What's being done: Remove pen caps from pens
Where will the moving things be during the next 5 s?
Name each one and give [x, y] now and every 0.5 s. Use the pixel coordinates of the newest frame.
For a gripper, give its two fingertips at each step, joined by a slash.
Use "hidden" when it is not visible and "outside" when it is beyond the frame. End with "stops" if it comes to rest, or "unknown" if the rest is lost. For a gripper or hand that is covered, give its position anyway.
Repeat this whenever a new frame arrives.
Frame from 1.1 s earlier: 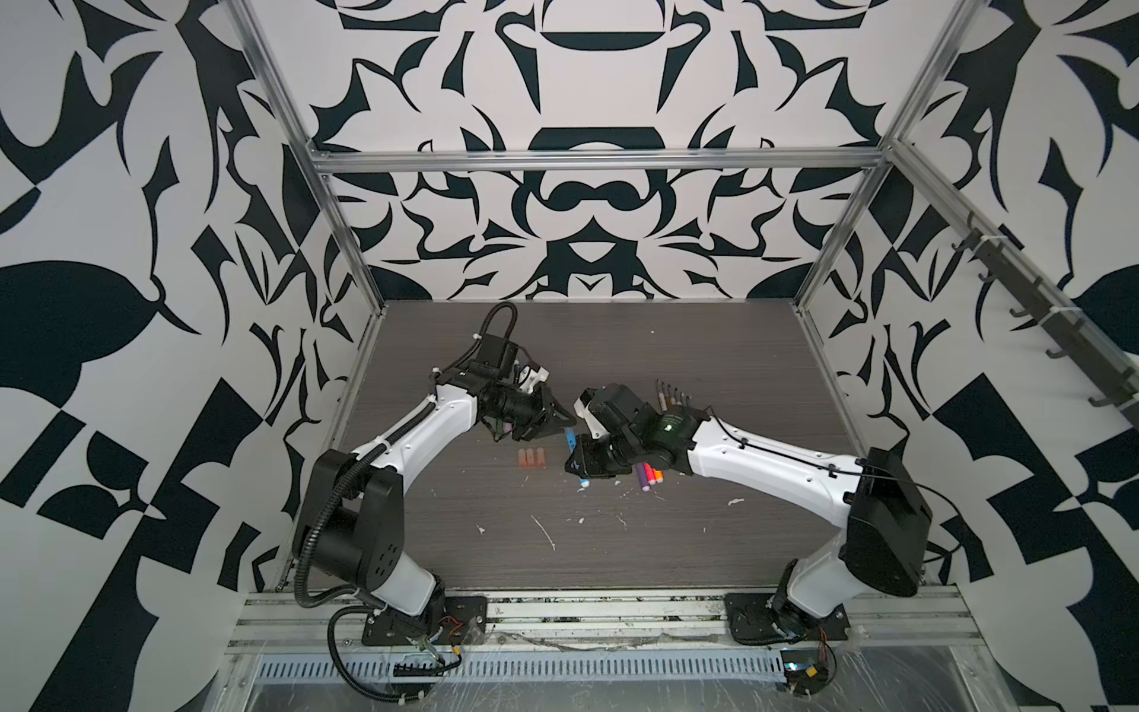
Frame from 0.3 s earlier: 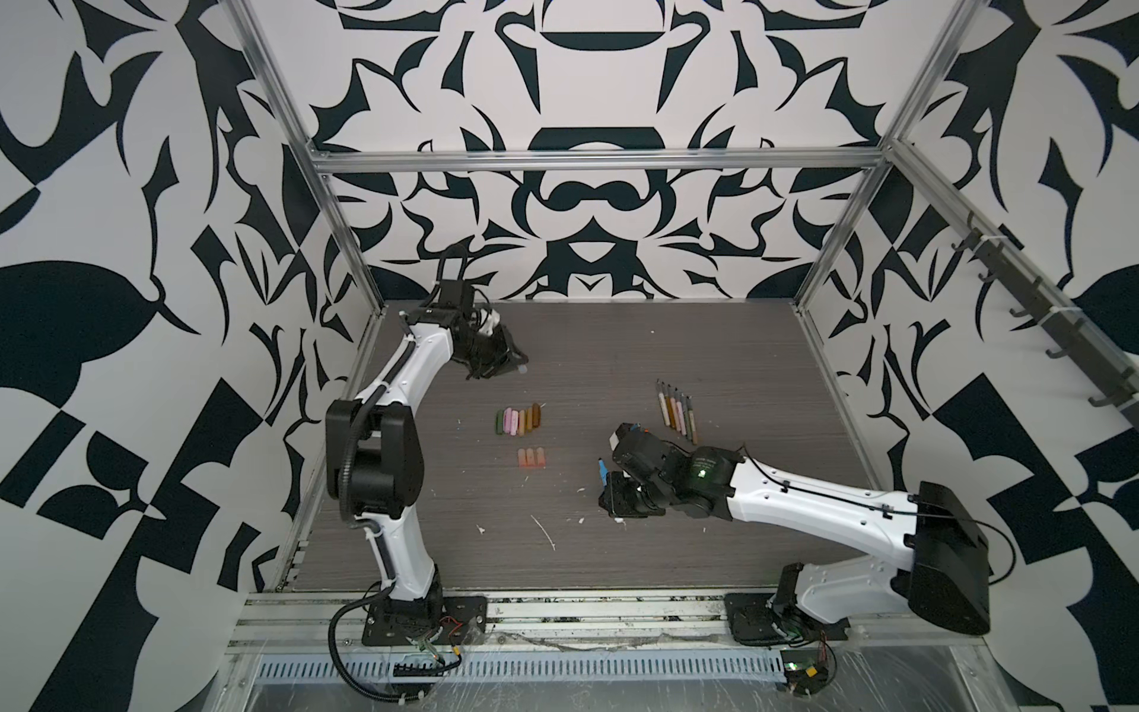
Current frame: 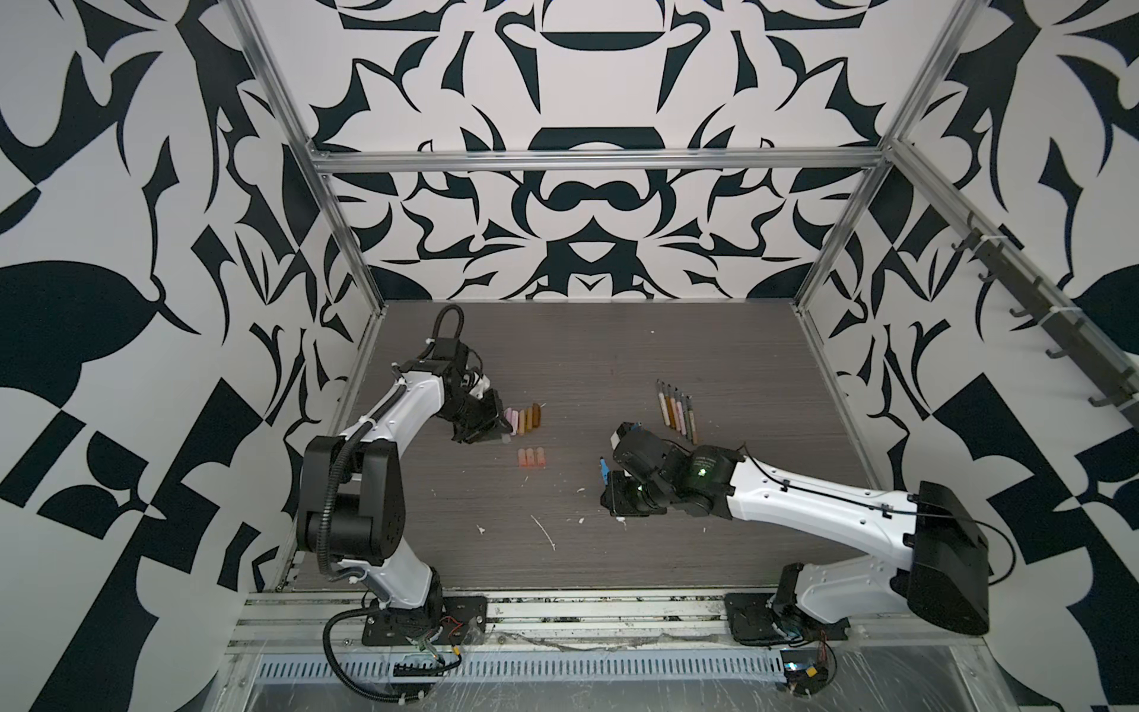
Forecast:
blue marker pen: [610, 488] [603, 484] [603, 484] [603, 484] [605, 480] [611, 468] [616, 459] hidden [627, 449] [629, 459] [630, 461]
translucent pen cap: [507, 438] [504, 457] [507, 461] [514, 465] [514, 465] [514, 465] [514, 465] [514, 465] [514, 465] [514, 465] hidden
left gripper: [505, 436]/[513, 429] [504, 456]/[511, 450] [507, 457]/[514, 452] [513, 461]/[520, 456] [513, 461]/[522, 455] [514, 459]/[525, 451] [514, 455]/[526, 446] [512, 445]/[524, 436] [509, 441]/[521, 432] [509, 450]/[520, 440] [513, 472]/[523, 458]
right gripper: [605, 500]/[616, 498] [600, 497]/[610, 495] [600, 497]/[610, 495] [600, 496]/[610, 494] [601, 493]/[612, 491] [607, 483]/[619, 481] [613, 474]/[625, 472] [617, 468]/[629, 466] [621, 462]/[634, 460] stops

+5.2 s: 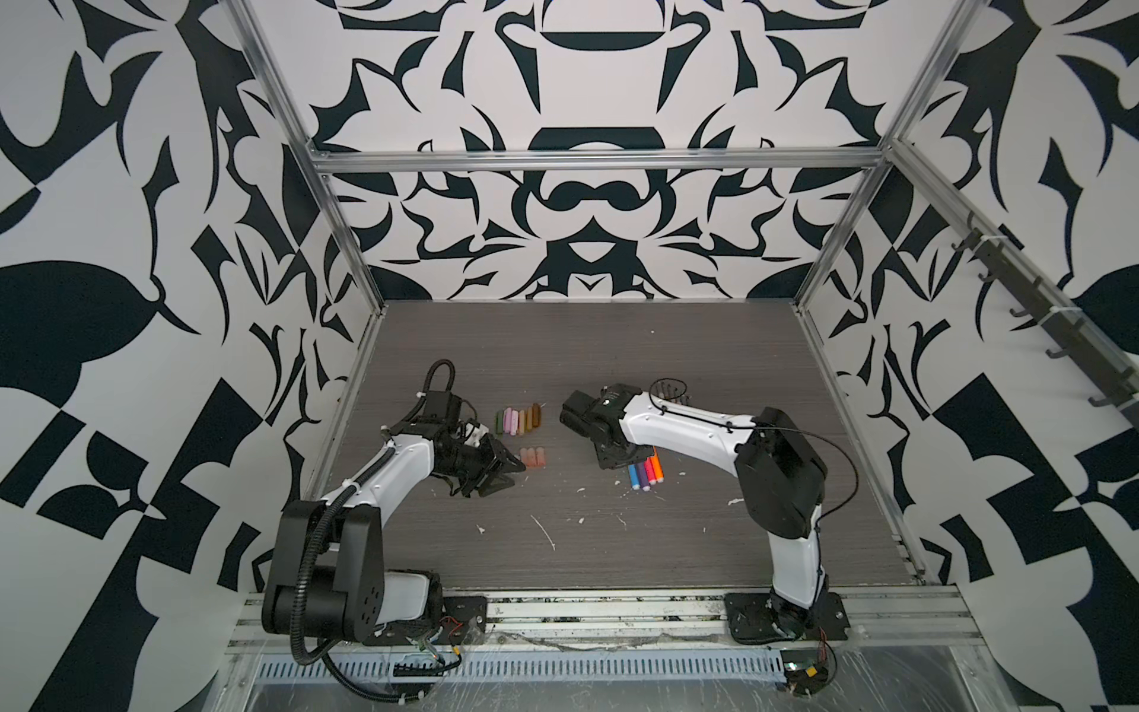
left gripper: [514, 482]/[525, 466] [516, 484]/[527, 468] [516, 476]/[527, 460] [513, 466]/[524, 449] [498, 440]/[514, 426] [459, 383]/[484, 394] [424, 415]/[453, 431] [396, 428]/[439, 427] [386, 422]/[431, 411] [395, 411]/[440, 404] [404, 401]/[450, 396]
right gripper: [618, 463]/[639, 459] [614, 447]/[637, 445] [625, 452]/[647, 451] [637, 453]/[658, 451] [656, 443]/[688, 440] [698, 421]/[766, 420] [719, 426]/[789, 425] [735, 428]/[807, 437] [720, 423]/[788, 431] [716, 419]/[784, 424] [712, 415]/[781, 417]

